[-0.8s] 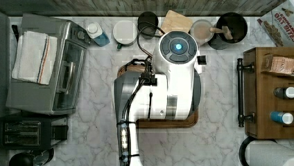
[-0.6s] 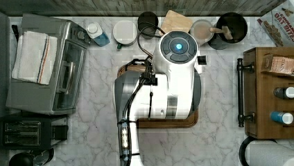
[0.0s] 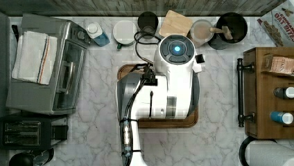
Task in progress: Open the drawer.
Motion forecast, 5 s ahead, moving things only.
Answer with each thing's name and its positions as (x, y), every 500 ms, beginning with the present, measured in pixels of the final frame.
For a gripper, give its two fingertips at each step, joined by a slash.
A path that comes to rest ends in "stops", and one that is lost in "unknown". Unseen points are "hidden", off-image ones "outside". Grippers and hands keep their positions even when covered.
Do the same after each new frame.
gripper: (176, 86)/(155, 75) (187, 83)/(165, 81) (209, 84)/(186, 83) (234, 85)/(211, 86) (245, 87)/(223, 86) (250, 84)/(228, 85) (246, 88)/(225, 88) (248, 92)/(228, 93) (251, 89)/(230, 90) (250, 90)/(229, 90) (246, 95)/(227, 93)

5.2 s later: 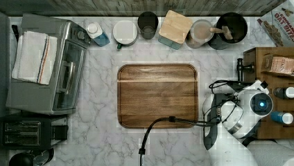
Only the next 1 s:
wooden drawer with black handle: (270, 93) (266, 93) (256, 93)
gripper: (243, 98)/(225, 96) (241, 99)/(222, 97) (230, 99)/(211, 96)

